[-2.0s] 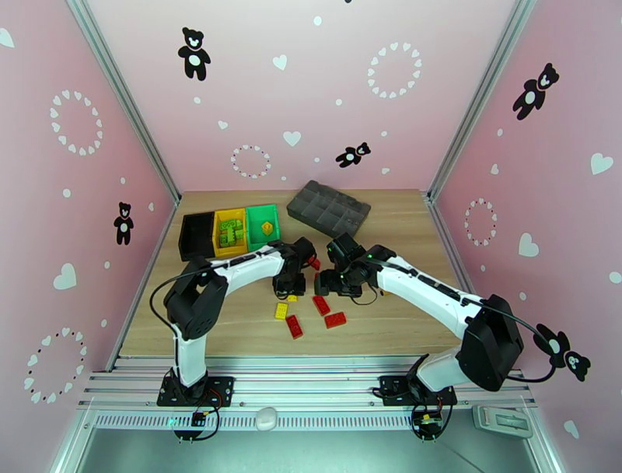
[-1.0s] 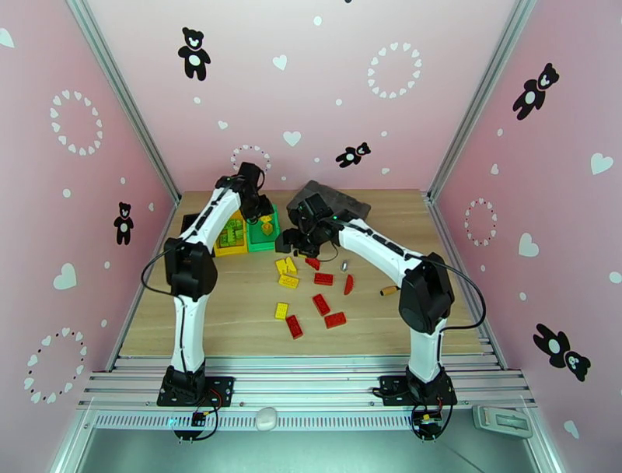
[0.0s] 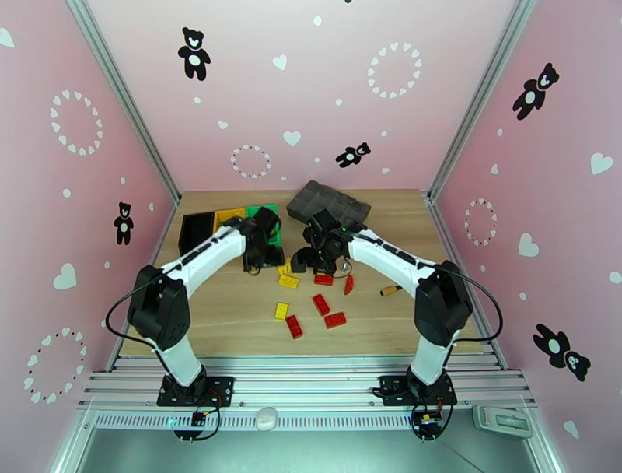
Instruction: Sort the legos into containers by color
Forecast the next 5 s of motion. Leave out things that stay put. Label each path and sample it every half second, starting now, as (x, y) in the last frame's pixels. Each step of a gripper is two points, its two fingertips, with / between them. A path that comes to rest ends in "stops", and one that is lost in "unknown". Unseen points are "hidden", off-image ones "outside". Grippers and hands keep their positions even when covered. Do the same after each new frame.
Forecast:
yellow rectangular lego brick: (281, 310) (281, 310) (280, 312) (279, 298) (275, 277) (259, 231) (260, 237) stops
left gripper: (253, 270)/(279, 265) (264, 310)/(293, 309) (269, 314)/(291, 313) (270, 299)/(287, 297) (268, 277)/(281, 275) (252, 231)/(264, 227) (249, 230)/(268, 224) (243, 247)/(265, 237) (235, 277)/(257, 261) (226, 307)/(250, 285) (225, 307)/(249, 285)
right gripper: (298, 272)/(322, 273) (313, 291)/(337, 292) (316, 295)/(340, 297) (308, 290)/(332, 291) (300, 282)/(323, 284) (292, 264)/(314, 267) (296, 261)/(318, 264) (293, 267)/(315, 267) (287, 279)/(307, 275) (280, 291)/(298, 282) (278, 289)/(297, 280)

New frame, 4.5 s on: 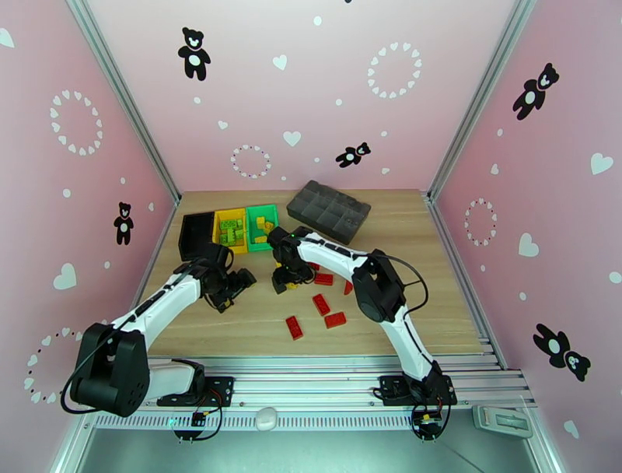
long yellow lego brick: (289, 281) (288, 282) (283, 283) (277, 283) (276, 283) (274, 283) (270, 271) (264, 251) (258, 231) hidden hidden
left gripper: (226, 307)/(250, 285) (225, 307)/(249, 285) (223, 302)/(246, 280) (224, 297)/(246, 278) (242, 291)/(261, 280) (260, 286)/(276, 282) (263, 269)/(278, 268) (255, 245)/(273, 242) (248, 222)/(267, 217) (255, 239)/(276, 234) (261, 256)/(284, 251)
right gripper: (280, 291)/(298, 282) (278, 289)/(297, 280) (271, 289)/(291, 282) (270, 293)/(291, 286) (287, 292)/(309, 287) (303, 291)/(326, 288) (305, 279)/(328, 278) (297, 260)/(318, 261) (289, 240)/(309, 244) (297, 250)/(318, 253) (304, 260)/(327, 262)

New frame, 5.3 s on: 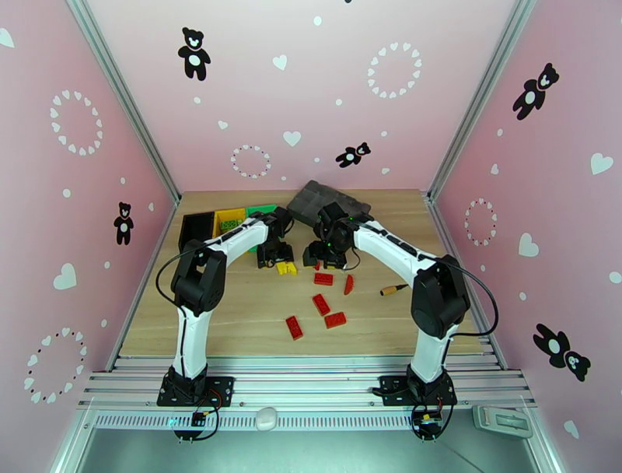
yellow sloped lego brick: (282, 267) (281, 267) (279, 269) (273, 271) (271, 259) (253, 220) (259, 225) hidden hidden hidden hidden
left gripper: (265, 266)/(289, 261) (264, 265)/(288, 260) (263, 270)/(285, 264) (265, 270)/(280, 266) (263, 257)/(277, 253) (245, 219)/(258, 213) (243, 223)/(265, 215) (266, 247)/(291, 243) (277, 261)/(296, 258) (283, 264)/(296, 262) (275, 254)/(287, 251)
right gripper: (309, 266)/(332, 268) (309, 266)/(332, 268) (309, 266)/(332, 268) (309, 266)/(332, 268) (297, 261)/(320, 264) (287, 247)/(307, 251) (293, 252)/(314, 255) (304, 262)/(328, 264) (316, 275)/(339, 278) (319, 277)/(342, 280) (311, 269)/(334, 272)

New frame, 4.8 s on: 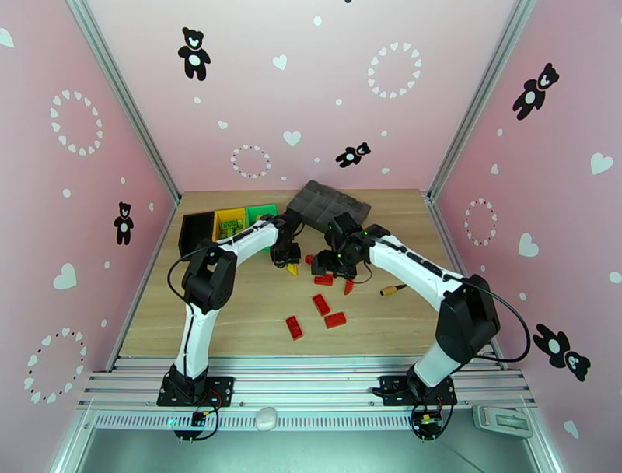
yellow curved lego brick: (292, 267) (270, 240) (269, 233) (269, 233) hidden hidden (269, 233) stops
red rectangular lego brick: (294, 327) (294, 327) (294, 327) (294, 327) (294, 327) (294, 327) (294, 328) (287, 324) (273, 297) (234, 266) (194, 235)
left gripper: (284, 264)/(296, 262) (261, 238)/(274, 235) (249, 218)/(264, 212) (245, 233)/(268, 227) (250, 263)/(277, 256) (264, 299)/(290, 294) (278, 324)/(304, 321) (279, 325)/(295, 323) (265, 298)/(280, 294) (226, 269)/(239, 261) (187, 239)/(197, 228)
right gripper: (318, 274)/(341, 277) (300, 262)/(323, 265) (294, 258)/(317, 261) (299, 263)/(321, 265) (308, 274)/(331, 275) (320, 289)/(345, 289) (332, 300)/(357, 300) (330, 300)/(355, 300) (313, 295)/(337, 295) (288, 278)/(311, 278) (263, 261)/(285, 262)

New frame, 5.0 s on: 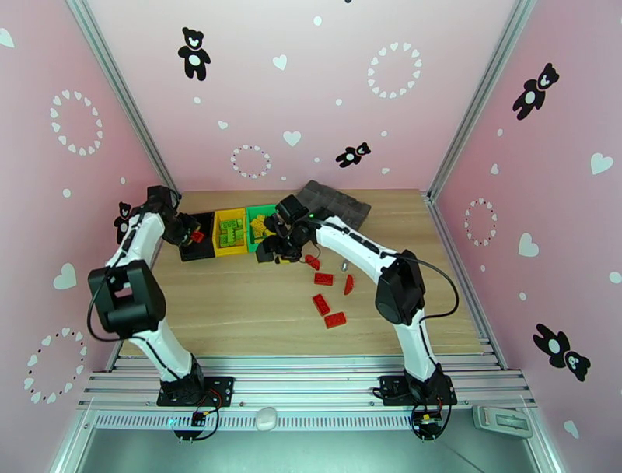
red rectangular lego brick: (321, 305) (321, 305) (321, 305) (321, 305) (321, 305) (311, 307) (294, 288) (261, 269) (231, 251) (201, 233) (193, 244)
left gripper: (187, 239)/(197, 228) (183, 234)/(199, 213) (227, 254)/(249, 237) (277, 290)/(303, 282) (305, 303)/(330, 301) (303, 308)/(320, 308) (287, 289)/(302, 286) (254, 272)/(267, 263) (223, 255)/(237, 243) (192, 238)/(206, 223) (189, 242)/(208, 224)
right gripper: (263, 261)/(285, 262) (284, 260)/(306, 262) (307, 281)/(330, 281) (334, 300)/(359, 300) (354, 309)/(378, 312) (354, 310)/(378, 315) (328, 306)/(352, 308) (286, 277)/(308, 279) (286, 265)/(307, 268) (286, 253)/(306, 256) (294, 259)/(316, 262)

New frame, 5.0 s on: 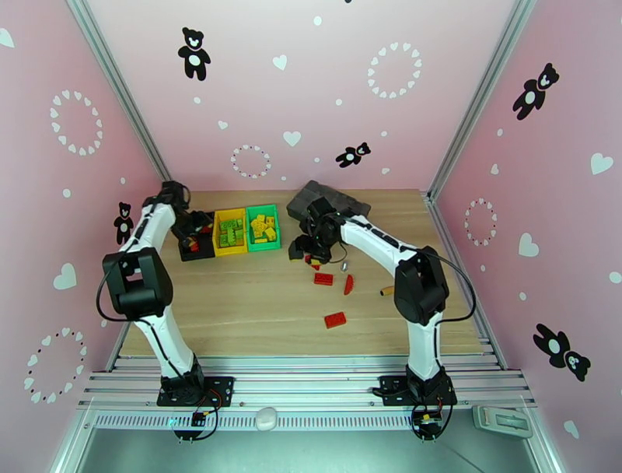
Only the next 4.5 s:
red rectangular lego brick: (335, 320) (335, 320) (335, 320) (334, 320) (333, 319) (308, 289) (262, 256) (217, 239) (200, 236) (201, 237)
left gripper: (189, 242)/(208, 224) (252, 268)/(278, 262) (312, 301)/(334, 313) (319, 306)/(337, 318) (326, 312)/(339, 323) (300, 285)/(314, 291) (254, 256)/(268, 253) (209, 242)/(222, 233) (186, 233)/(201, 219) (185, 236)/(204, 219)
right gripper: (294, 259)/(316, 262) (328, 277)/(350, 283) (365, 297)/(386, 309) (369, 304)/(389, 317) (373, 312)/(393, 325) (347, 299)/(368, 308) (290, 273)/(313, 276) (271, 256)/(292, 259) (277, 246)/(297, 250) (291, 248)/(312, 252)

